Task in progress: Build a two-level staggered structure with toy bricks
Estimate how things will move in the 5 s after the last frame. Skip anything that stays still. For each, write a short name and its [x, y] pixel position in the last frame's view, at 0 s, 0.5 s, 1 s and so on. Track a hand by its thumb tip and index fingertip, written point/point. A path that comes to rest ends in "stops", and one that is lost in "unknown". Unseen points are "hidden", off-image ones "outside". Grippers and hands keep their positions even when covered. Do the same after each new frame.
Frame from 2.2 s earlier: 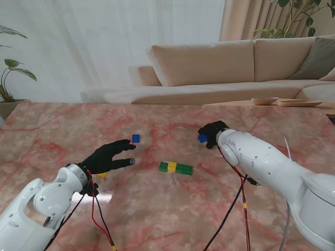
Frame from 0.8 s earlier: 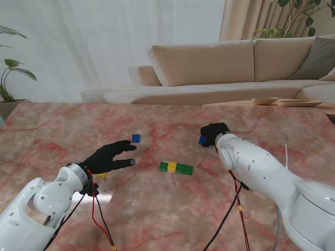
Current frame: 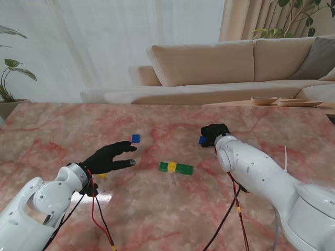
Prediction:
blue toy brick: [203, 140] [203, 140] [202, 141] [202, 144] [202, 148] [198, 153] [192, 160] [187, 165] [185, 166] stops
right hand: [203, 146]/[203, 135] [203, 146]/[203, 135] [203, 146]/[203, 135] [203, 149]/[202, 138] [203, 153]/[203, 143] [198, 159]/[199, 148] [191, 166]/[193, 154] [187, 170]/[188, 159] [185, 172]/[186, 160] stops

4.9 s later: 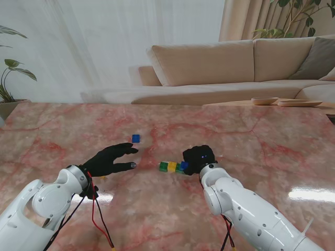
right hand: [185, 172]/[185, 159] [184, 172]/[185, 159] [184, 172]/[186, 159] [183, 168]/[185, 159] [182, 164]/[184, 159] [183, 166]/[182, 159] [183, 167]/[181, 160] [183, 169]/[180, 162] [182, 168]/[180, 158] [180, 170]/[181, 152] [183, 179]/[185, 156]

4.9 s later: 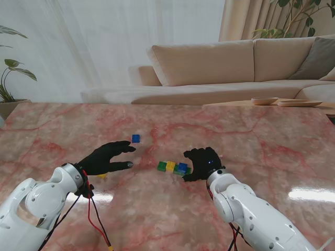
yellow toy brick: [102, 173] [102, 173] [102, 173] [102, 173] [102, 174] [102, 174] [102, 174] [102, 173] [111, 168] [134, 160] [154, 158]
left hand: [133, 165]/[136, 149] [125, 159]/[128, 145] [105, 152]/[107, 139] [93, 168]/[105, 151] [89, 177]/[106, 159] [90, 183]/[107, 165] [96, 183]/[106, 169] [100, 179]/[106, 168] [109, 173]/[113, 162] [133, 166]/[135, 154] [153, 164]/[155, 152]

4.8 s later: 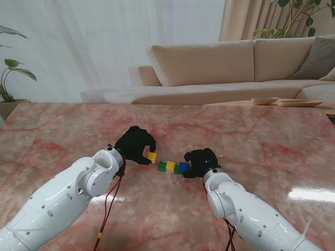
yellow toy brick: [151, 157] [159, 159] [166, 161] [167, 163] [169, 164] [170, 164] [172, 164] stops
left hand: [151, 163]/[152, 152] [158, 165]/[160, 154] [165, 167]/[167, 155] [166, 169]/[169, 157] [168, 170]/[170, 159] [169, 170]/[172, 159] [171, 170]/[173, 159] [172, 169]/[174, 158] [173, 169]/[175, 158] [174, 168]/[180, 153] [171, 162]/[176, 153]

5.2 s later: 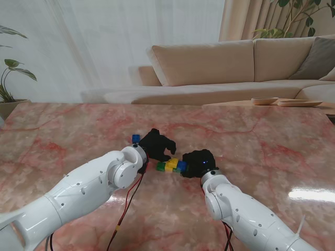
left hand: [170, 158]/[174, 154] [172, 162]/[174, 158] [173, 162]/[175, 156] [174, 162]/[174, 158] [173, 163]/[174, 159] [173, 165]/[174, 161] [173, 167]/[174, 162] [173, 167]/[174, 162] [173, 162]/[177, 154] [155, 146]/[162, 132] [136, 141]/[143, 126]

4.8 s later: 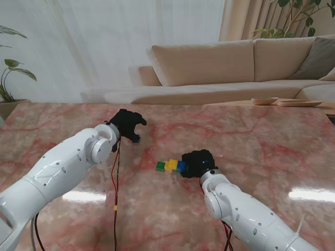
blue toy brick: [136, 139] [136, 139] [136, 139] [136, 139] [136, 141] [136, 141] [141, 144] [150, 152] [162, 162] stops
left hand: [140, 139]/[146, 124] [130, 145]/[138, 128] [130, 148]/[136, 131] [133, 148]/[137, 134] [134, 147]/[138, 136] [135, 147]/[138, 137] [140, 150]/[143, 140] [149, 158]/[153, 147] [161, 167]/[164, 156] stops

